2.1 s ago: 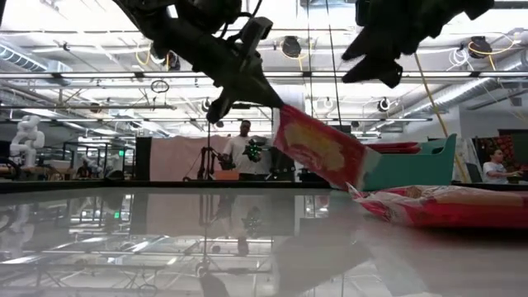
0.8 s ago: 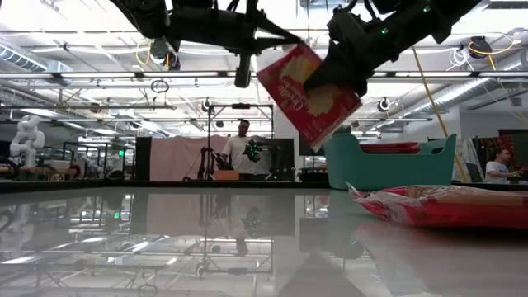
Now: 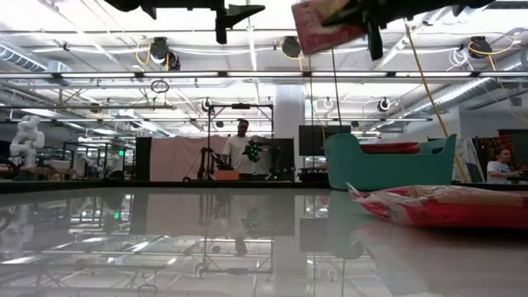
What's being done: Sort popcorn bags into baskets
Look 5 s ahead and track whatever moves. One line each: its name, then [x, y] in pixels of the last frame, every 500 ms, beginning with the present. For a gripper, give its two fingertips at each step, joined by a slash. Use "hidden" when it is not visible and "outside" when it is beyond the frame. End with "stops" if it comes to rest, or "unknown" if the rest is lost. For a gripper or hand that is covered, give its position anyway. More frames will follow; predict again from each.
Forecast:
red popcorn bag: [328, 23] hidden hidden hidden [272, 2] [262, 10] [252, 23] [265, 40] [278, 56] [316, 89] [336, 107]
robot's left gripper: [265, 6]/outside outside outside outside outside [219, 15]/[219, 13] [212, 13]/[212, 10] [212, 12]/[212, 8] [215, 46]/[219, 28] [210, 55]/[217, 33] [211, 51]/[215, 37]
robot's right gripper: [323, 29]/[323, 30] outside outside outside outside outside/[319, 16] [286, 3]/[294, 24] [278, 12]/[279, 15] [296, 38]/[296, 38] [328, 68]/[328, 68] [345, 85]/[345, 85]

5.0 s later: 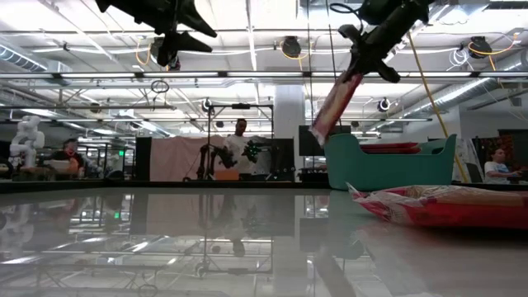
red popcorn bag: [336, 107] [343, 105] [354, 111] [364, 111] [371, 117] [382, 123] [384, 138] stops
robot's left gripper: [211, 51]/[215, 37] [212, 49]/[215, 39] [212, 49]/[215, 38] [212, 50]/[215, 40] [211, 51]/[215, 40] [211, 51]/[215, 40] [211, 50]/[215, 39] [227, 47]/[230, 30] [255, 29]/outside [289, 30]/outside [331, 192]/[393, 142]
robot's right gripper: [345, 85]/[345, 85] [353, 85]/[353, 85] [361, 94]/[361, 94] [371, 96]/[371, 96] [377, 105]/[377, 105] [389, 111]/[394, 113] [380, 103]/[390, 107] [365, 48]/[373, 57] outside/[387, 8] outside outside/[398, 7]

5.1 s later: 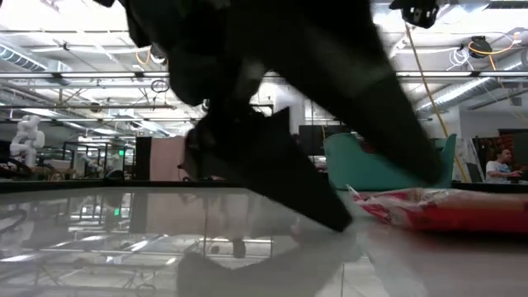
red popcorn bag: [453, 210] [450, 204] [416, 176] [342, 133] [303, 126] [306, 127] [304, 130] [300, 132] [303, 117] [310, 84] [327, 67]
robot's left gripper: [327, 221]/[395, 179] [404, 210]/[416, 204] [331, 143]/[331, 143] [295, 74]/[295, 74] [277, 77]/[276, 77] [275, 77]/[275, 77] [273, 82]/[273, 82] [274, 85]/[274, 86] [244, 67]/[252, 63] [236, 56]/[245, 47] [249, 43]/[255, 32]
robot's right gripper: outside/[393, 6] outside/[377, 1] outside/[376, 6] [352, 19]/[352, 41] [309, 46]/[307, 56] [301, 61]/[292, 75] [312, 84]/[301, 97] [304, 105]/[303, 106] [314, 91]/[314, 92] [322, 65]/[323, 65] [339, 49]/[339, 50]

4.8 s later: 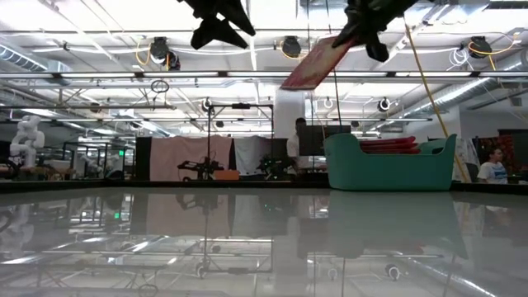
red popcorn bag: [319, 64] [338, 73] [348, 90] [359, 104] [371, 116] [386, 123] [382, 137] stops
robot's left gripper: [244, 47]/[251, 36] [249, 46]/[255, 36] [246, 52]/[253, 42] [246, 52]/[252, 43] [247, 50]/[254, 40] [247, 51]/[253, 41] [245, 53]/[252, 43] [246, 16]/[247, 13] outside [202, 0]/outside [191, 41]/[191, 41]
robot's right gripper: [333, 50]/[333, 50] [350, 61]/[351, 61] [361, 75]/[362, 75] [368, 95]/[368, 95] [372, 111]/[372, 112] [387, 120]/[394, 122] [384, 114]/[391, 117] [364, 55]/[364, 56] [358, 5]/[358, 5] outside [365, 18]/[365, 18]

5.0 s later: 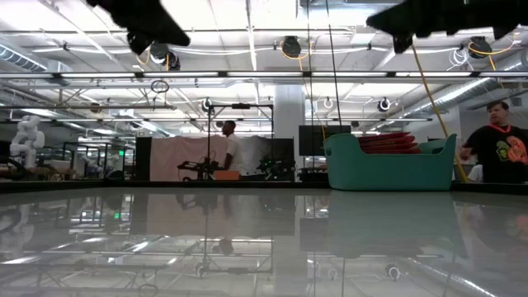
robot's left gripper: [191, 41]/[191, 41] [158, 88]/[158, 88] [140, 100]/[140, 100] [130, 104]/[130, 104] [131, 93]/[131, 93] [133, 82]/[133, 82] [137, 84]/[137, 84] [136, 81]/[136, 81] [136, 81]/[136, 81] [130, 75]/[130, 75] [129, 73]/[128, 73]
robot's right gripper: [365, 18]/[365, 18] [376, 70]/[376, 70] [384, 78]/[384, 78] [393, 70]/[393, 70] [399, 65]/[399, 65] [404, 65]/[404, 65] [405, 87]/[405, 87] [404, 87]/[404, 87] [406, 83]/[406, 83] [409, 86]/[409, 86] [409, 88]/[409, 88]

